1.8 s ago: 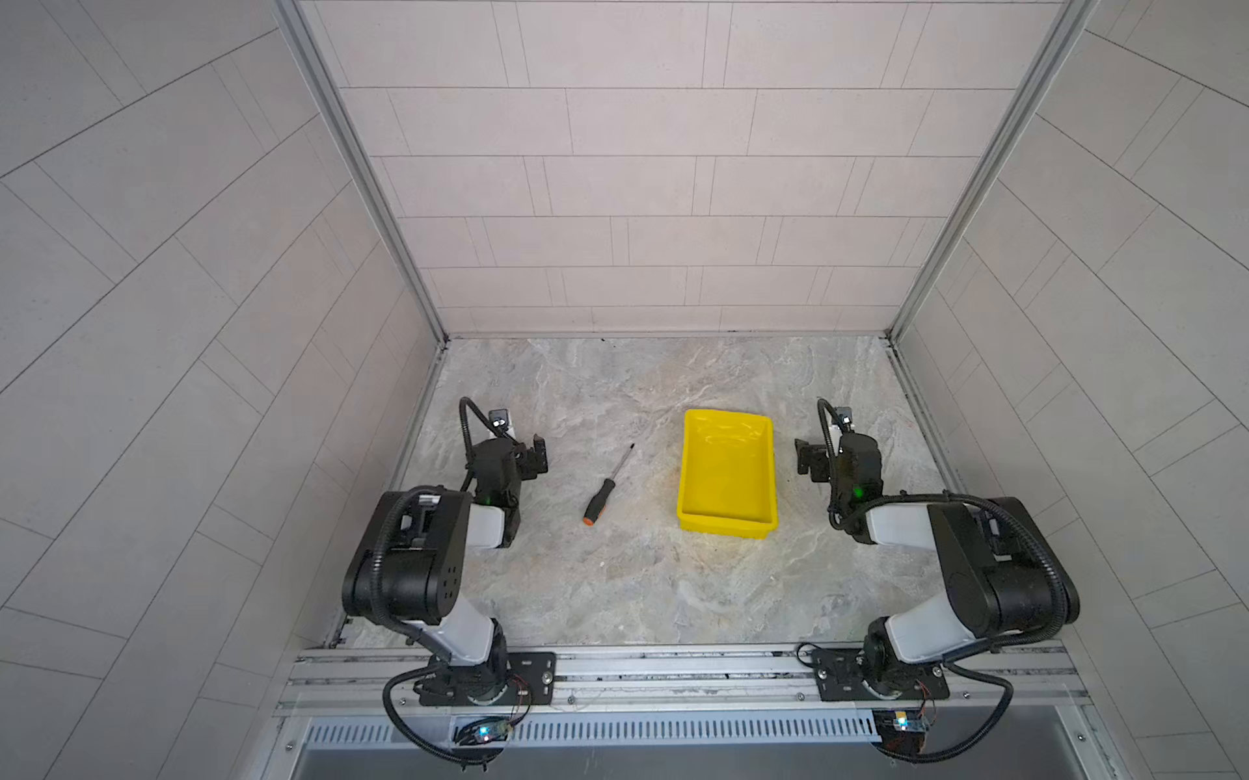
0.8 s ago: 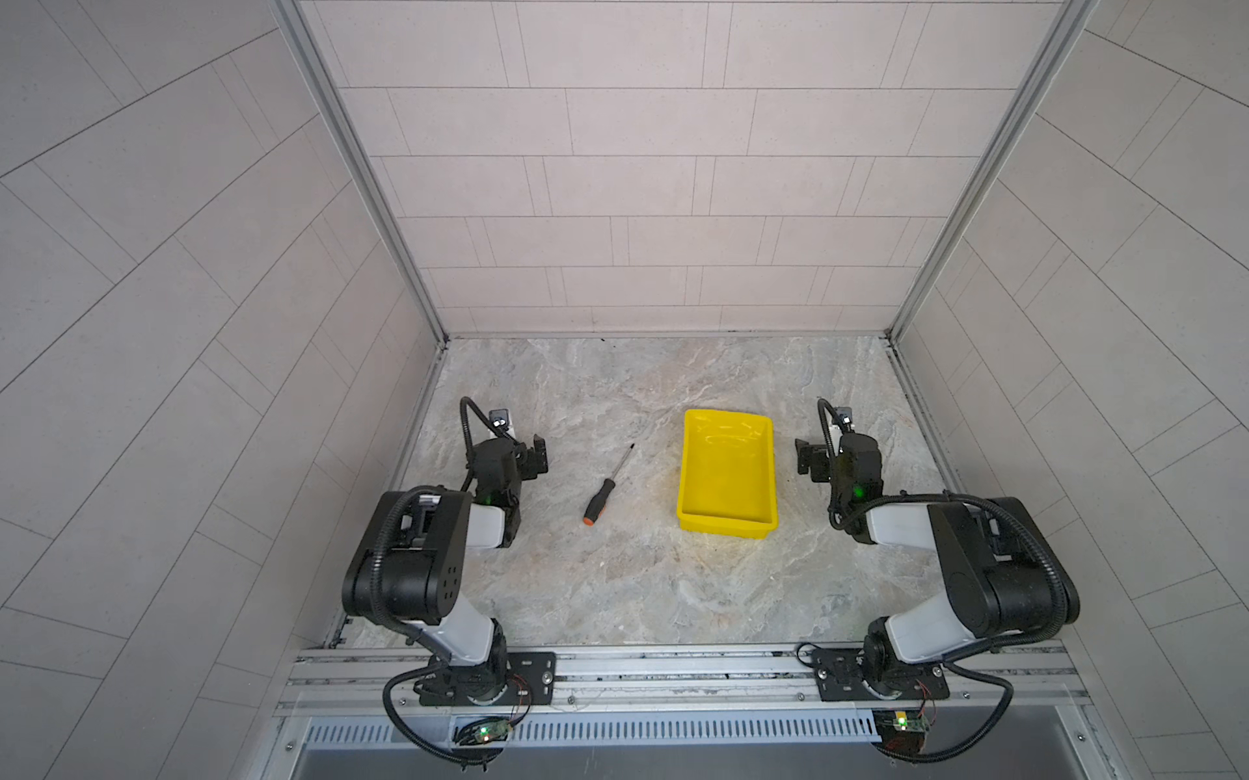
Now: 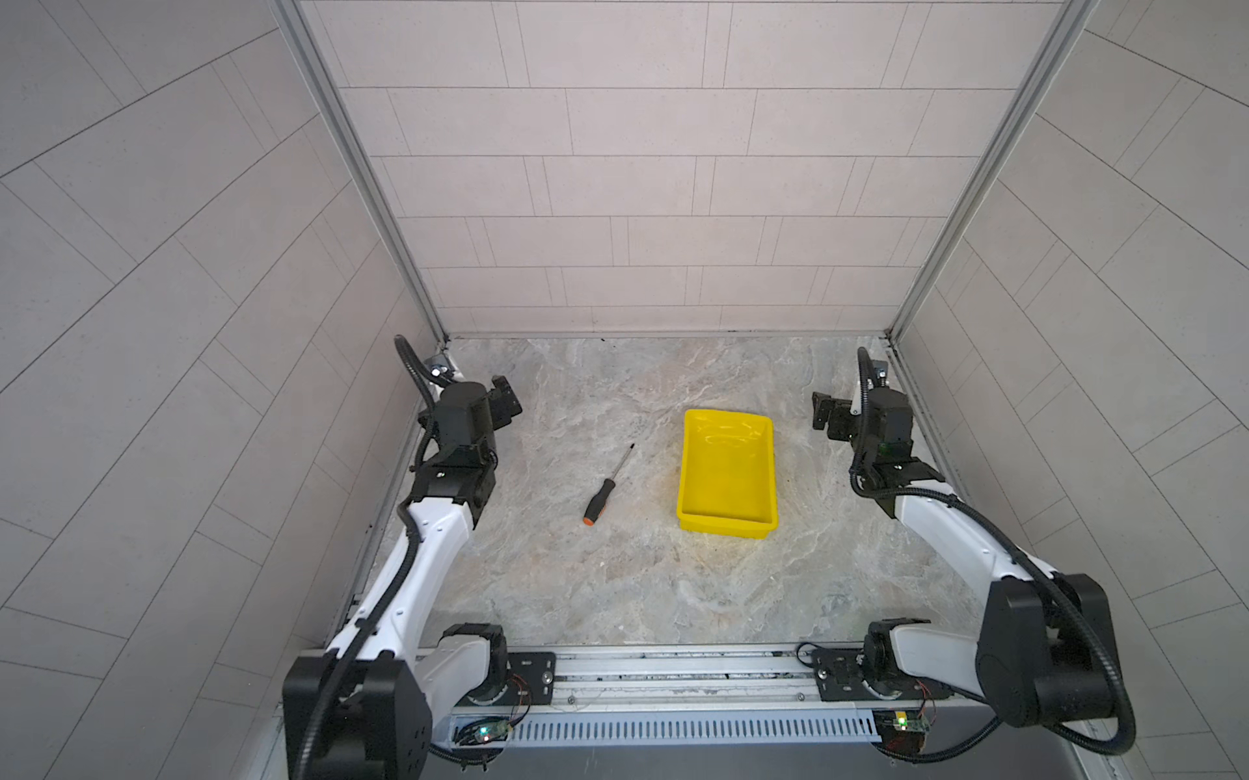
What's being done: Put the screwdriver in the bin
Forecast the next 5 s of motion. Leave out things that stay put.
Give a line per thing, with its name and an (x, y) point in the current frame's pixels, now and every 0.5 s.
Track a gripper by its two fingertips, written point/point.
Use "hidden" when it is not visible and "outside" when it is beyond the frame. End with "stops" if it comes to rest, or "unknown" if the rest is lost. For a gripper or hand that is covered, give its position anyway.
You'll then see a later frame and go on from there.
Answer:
black and orange screwdriver: (609, 486) (609, 486) (609, 486) (608, 485) (606, 482) (608, 471) (639, 446) (705, 464) (727, 472) stops
left gripper: (435, 390)/(500, 378) (541, 433)/(584, 433) (562, 471)/(603, 476) (578, 491)/(612, 498) (586, 491)/(610, 496) (592, 484)/(613, 488) (619, 461)/(638, 469) (686, 477)/(706, 487) (709, 483)/(729, 495) stops
right gripper: (814, 394)/(872, 396) (833, 411)/(876, 421) (817, 466)/(857, 464) (811, 494)/(850, 488) stops

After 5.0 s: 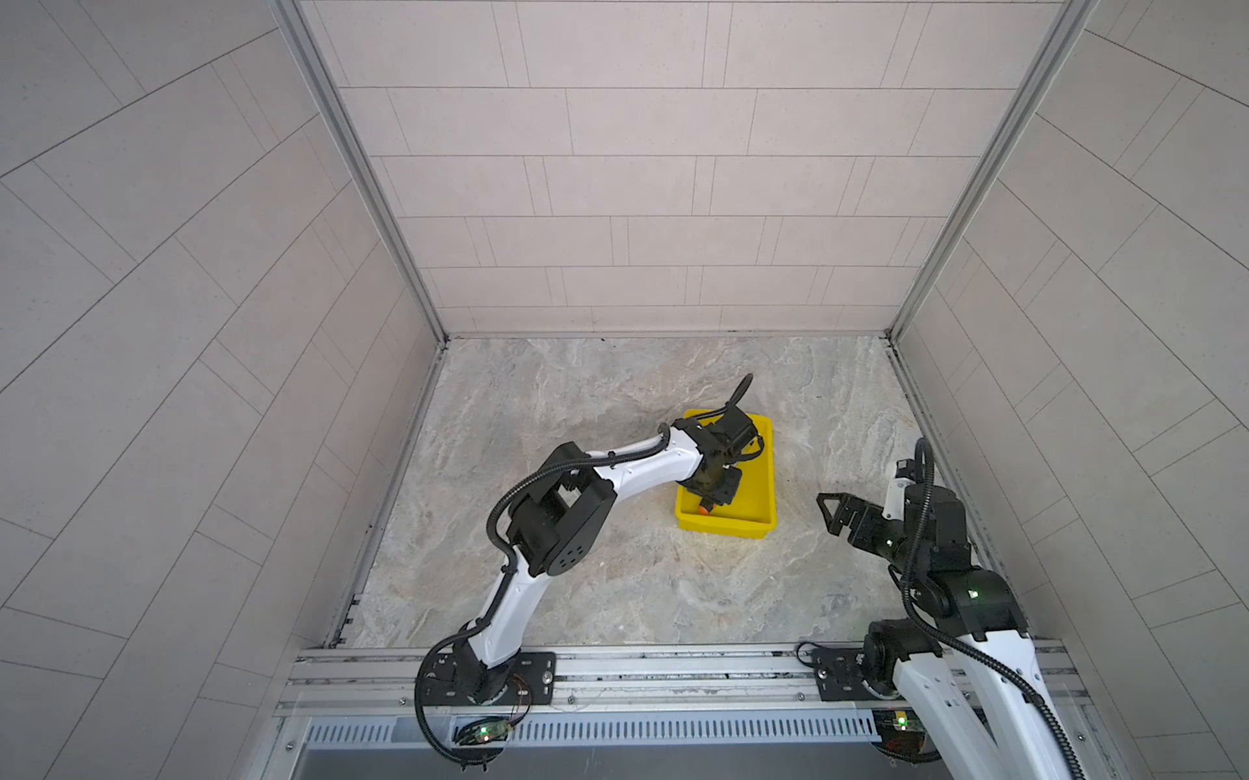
left gripper: (703, 487)/(724, 497) (703, 486)/(728, 497) (703, 465)/(734, 478) (681, 447)/(716, 458) (607, 448)/(648, 452) (611, 458)/(650, 464) (575, 420)/(617, 422) (518, 419)/(576, 418) (470, 451)/(543, 445) (469, 450)/(535, 440) (468, 448)/(534, 435)
right gripper: (818, 495)/(857, 491) (818, 495)/(857, 491) (813, 491)/(850, 485) (806, 472)/(839, 462) (792, 452)/(812, 429) (765, 462)/(769, 435) (787, 420)/(820, 411) (799, 411)/(858, 408) (808, 429)/(881, 427) (817, 441)/(892, 447) (811, 443)/(883, 448)

